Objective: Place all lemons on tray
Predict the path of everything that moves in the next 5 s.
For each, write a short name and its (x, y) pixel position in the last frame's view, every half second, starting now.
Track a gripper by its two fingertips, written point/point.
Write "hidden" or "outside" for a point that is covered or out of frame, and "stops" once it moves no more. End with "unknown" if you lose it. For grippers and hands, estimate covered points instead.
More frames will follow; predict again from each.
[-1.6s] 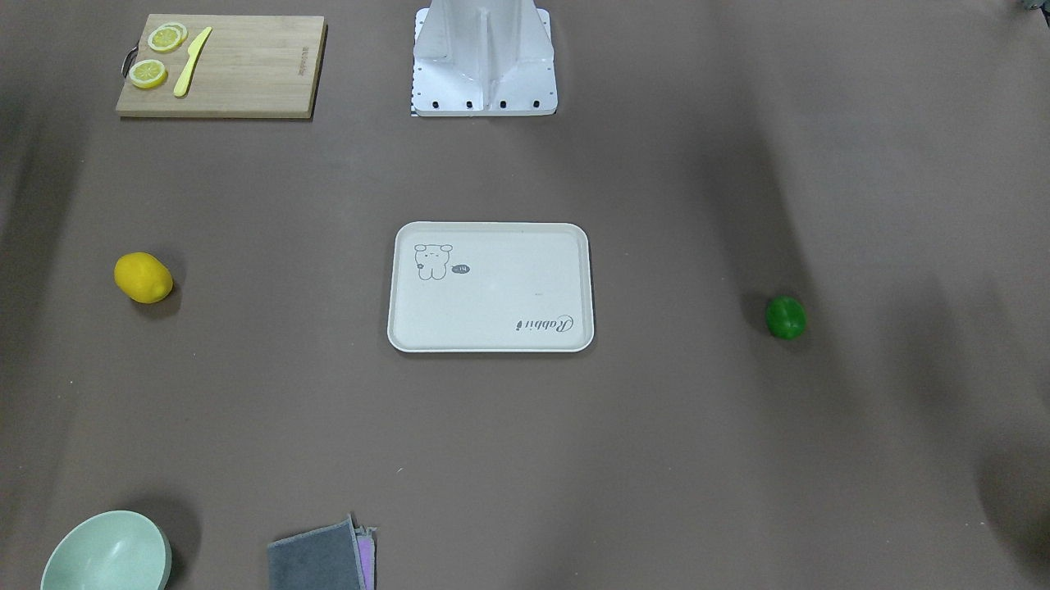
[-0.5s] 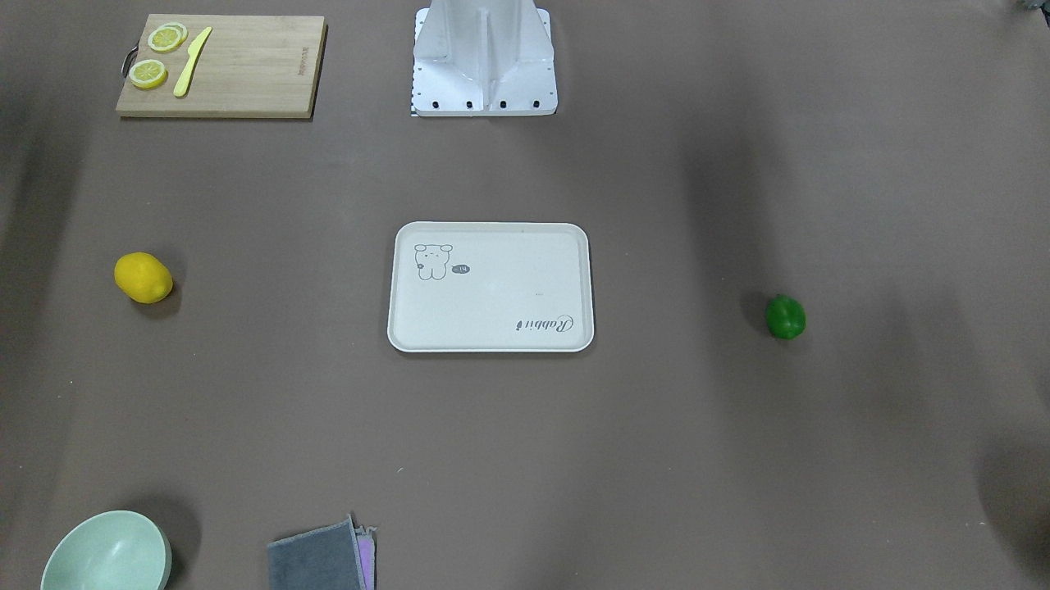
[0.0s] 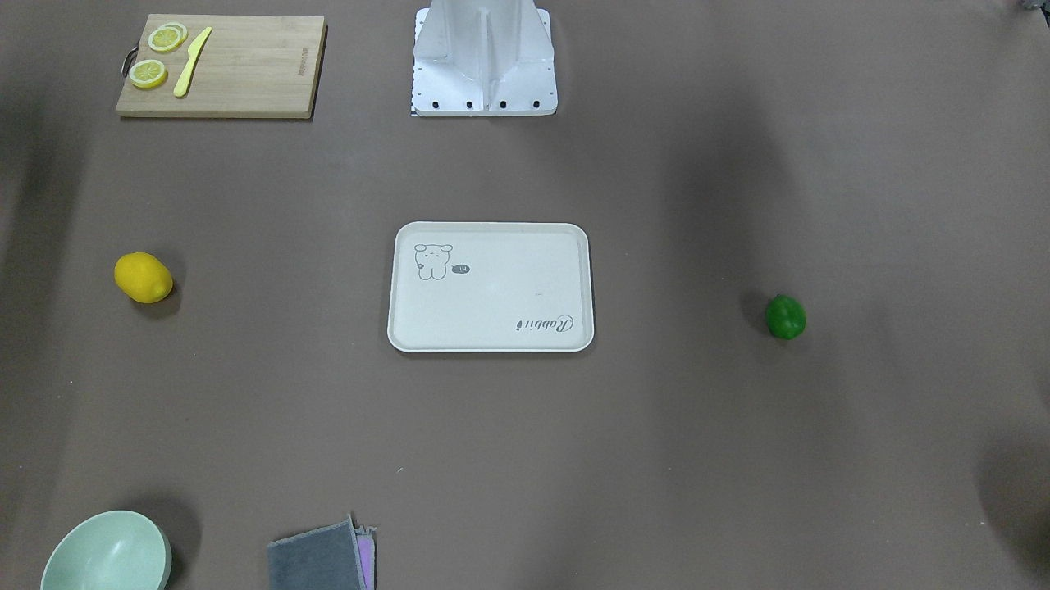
green lime: (786, 316) (786, 316) (786, 316) (786, 316) (786, 316) (786, 316) (793, 311) (807, 302) (820, 293) (828, 275) (831, 250)
robot's left gripper: outside (985, 182)/(939, 199) (923, 208)/(877, 227) (852, 244)/(806, 265) (819, 273)/(771, 289) (813, 294)/(764, 305) (811, 300)/(768, 308) (798, 304)/(776, 307) (821, 293)/(798, 296) (854, 253)/(828, 256) (849, 229)/(822, 234)
robot's right gripper: outside outside outside (47, 234)/outside (116, 243)/(48, 267) (166, 252)/(106, 285) (165, 260)/(109, 296) (158, 271)/(102, 307) (160, 277)/(106, 312) (156, 279)/(118, 304) (168, 269)/(128, 295)

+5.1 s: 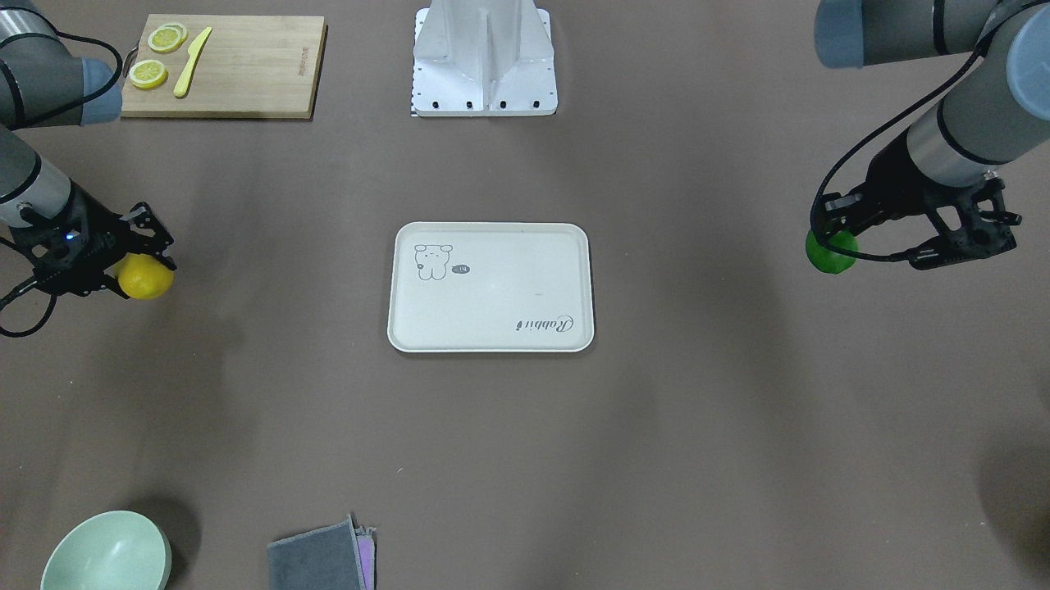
yellow lemon: (143, 275) (230, 266) (304, 262) (369, 261) (409, 262) (416, 268) (417, 281) stops
green lime: (832, 247) (785, 259) (746, 265) (713, 266) (679, 268) (646, 272) (612, 275) (575, 279) (540, 278) (517, 268) (504, 260)
robot's left gripper: (846, 230)/(819, 235) (807, 239)/(780, 246) (745, 246)/(718, 255) (718, 242)/(691, 253) (681, 249)/(656, 260) (637, 251)/(612, 261) (613, 253)/(588, 264) (578, 265)/(554, 277) (544, 259)/(522, 270) (513, 242)/(492, 254) (515, 235)/(482, 252)
robot's right gripper: (174, 268)/(133, 294) (263, 258)/(228, 291) (341, 248)/(312, 285) (412, 246)/(386, 282) (435, 251)/(411, 284) (434, 258)/(409, 291) (435, 255)/(401, 300) (400, 272)/(356, 320) (297, 297)/(238, 338) (212, 272)/(142, 300) (115, 259)/(41, 274)

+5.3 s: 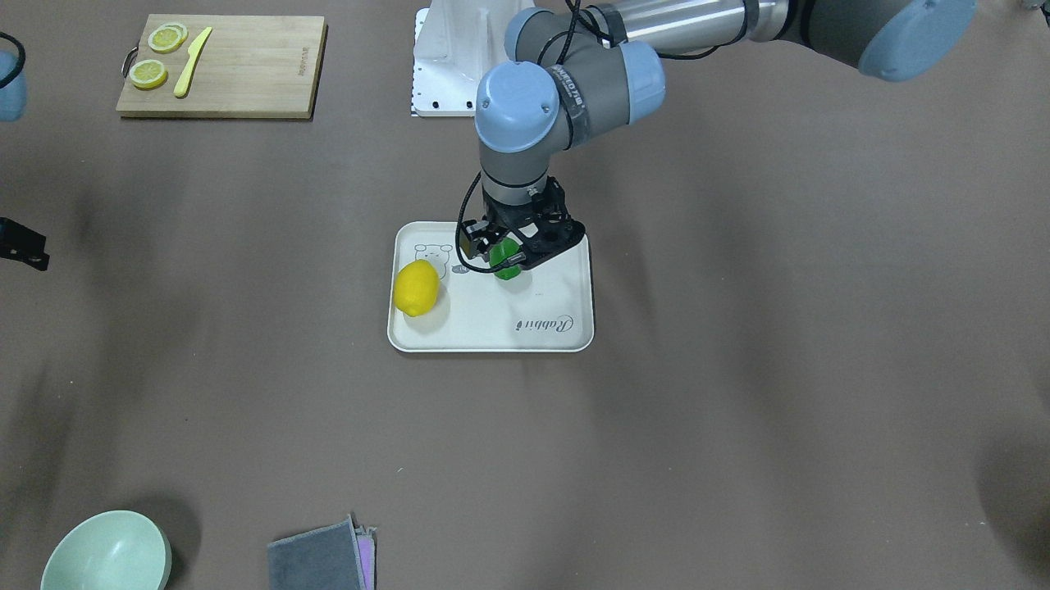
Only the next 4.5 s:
robot's left gripper: (537, 230)/(487, 255) (675, 254)/(619, 274) (876, 276)/(813, 290) outside/(999, 244) outside outside stops
robot's right gripper: (44, 265)/outside outside outside outside outside outside outside stops

